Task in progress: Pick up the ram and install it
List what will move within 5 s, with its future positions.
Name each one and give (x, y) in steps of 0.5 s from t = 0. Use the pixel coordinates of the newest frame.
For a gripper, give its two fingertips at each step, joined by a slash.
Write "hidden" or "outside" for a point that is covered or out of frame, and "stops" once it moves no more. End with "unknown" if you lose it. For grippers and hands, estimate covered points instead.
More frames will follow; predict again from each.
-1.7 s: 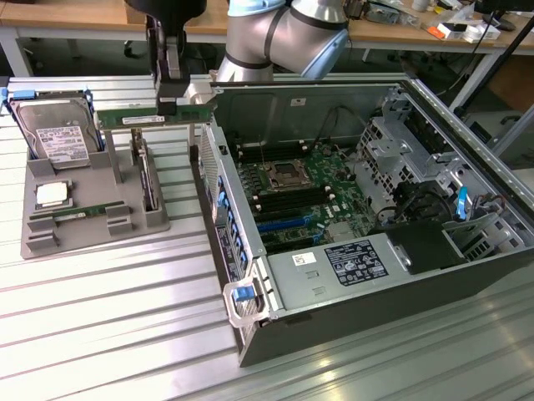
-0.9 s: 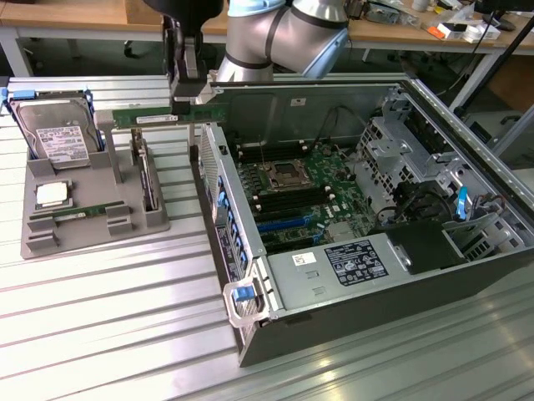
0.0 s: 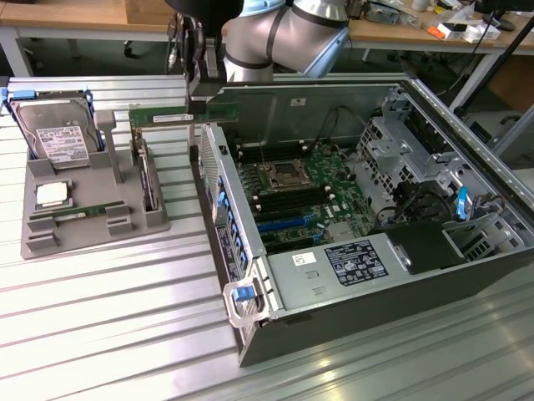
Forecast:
green RAM stick: (185, 115) (193, 115) (199, 114) (207, 114) (219, 114) (227, 113) (239, 112) (251, 112) (261, 111) (268, 111) (277, 111)
gripper: (195, 110)/(196, 111) (203, 109)/(203, 111) (208, 109)/(209, 110) (215, 109)/(216, 110) (227, 108)/(228, 109) (236, 108)/(236, 109) (247, 107)/(247, 108) (259, 106)/(260, 108) (268, 106)/(268, 107) (277, 105)/(278, 107) (289, 105)/(290, 106)

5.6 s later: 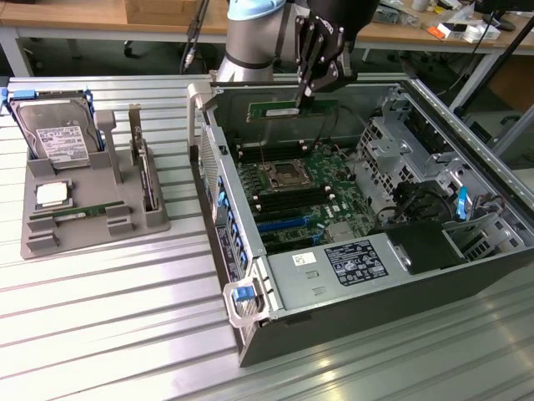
green RAM stick: (292, 110) (302, 110) (313, 110) (321, 109) (329, 108) (337, 108) (344, 108) (349, 108) (351, 108) stops
gripper: (300, 104)/(301, 106) (311, 104)/(312, 105) (321, 103)/(322, 104) (328, 103)/(329, 104) (336, 102)/(337, 104) (345, 102)/(345, 103) (352, 102)/(353, 103) (362, 101)/(363, 102) stops

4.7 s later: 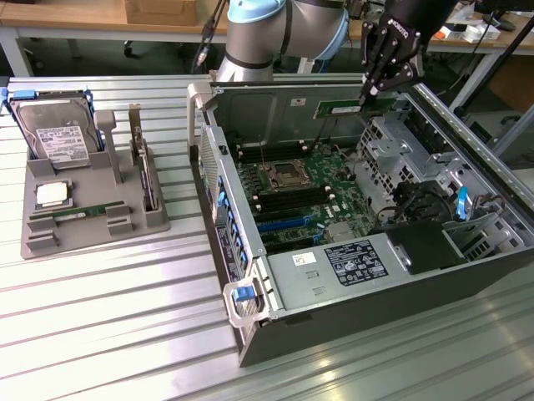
green RAM stick: (355, 108) (353, 111) (351, 114) (350, 116) (349, 119) (348, 121) (347, 122) (346, 124) (345, 126) stops
gripper: (363, 102)/(363, 103) (361, 105)/(361, 107) (359, 109)/(360, 110) (358, 111)/(359, 113) (357, 114)/(357, 115) (356, 116)/(356, 117) (355, 118)/(356, 119) (354, 120)/(355, 121) (353, 122)/(354, 123) stops

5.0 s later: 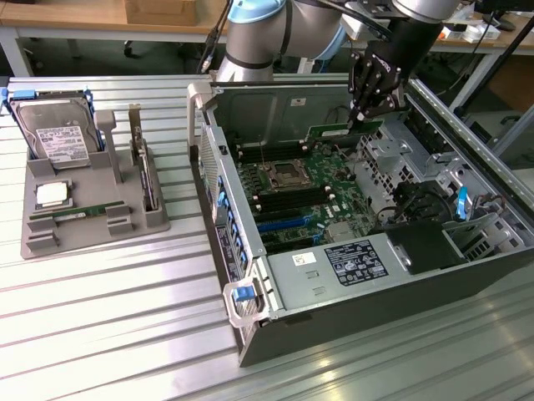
green RAM stick: (344, 130) (343, 132) (342, 134) (341, 136) (340, 138) (340, 139) (339, 140) (338, 142) stops
gripper: (351, 126)/(352, 127) (350, 127)/(351, 129) (349, 130)/(350, 131) (349, 131)/(349, 133) (348, 133)/(349, 134) (347, 134)/(348, 136) (347, 136)/(347, 137) (346, 137)/(347, 138) stops

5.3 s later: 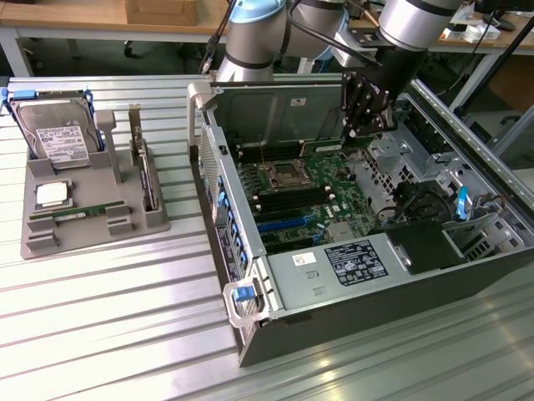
green RAM stick: (336, 146) (336, 148) (335, 149) (334, 151) (334, 152) (333, 153) (332, 155) (331, 156) (331, 158) stops
gripper: (344, 141)/(345, 142) (344, 143)/(344, 144) (343, 144)/(344, 145) (342, 146)/(343, 147) (341, 147)/(342, 148) (341, 149)/(341, 150) (340, 150)/(341, 151) (339, 152)/(340, 153) (339, 153)/(339, 154) stops

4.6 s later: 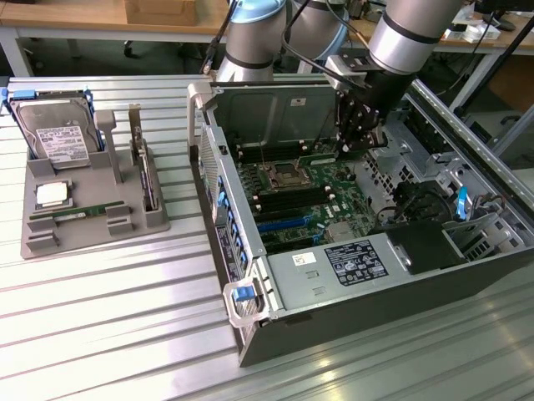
green RAM stick: (330, 160) (330, 161) (329, 162) (328, 163) (327, 164) (327, 166) (326, 167) stops
gripper: (338, 155)/(339, 156) (337, 156)/(338, 158) (337, 157)/(337, 159) (336, 159)/(337, 160) (336, 160)/(336, 161) (335, 161)/(336, 162) (335, 162)/(335, 163) stops

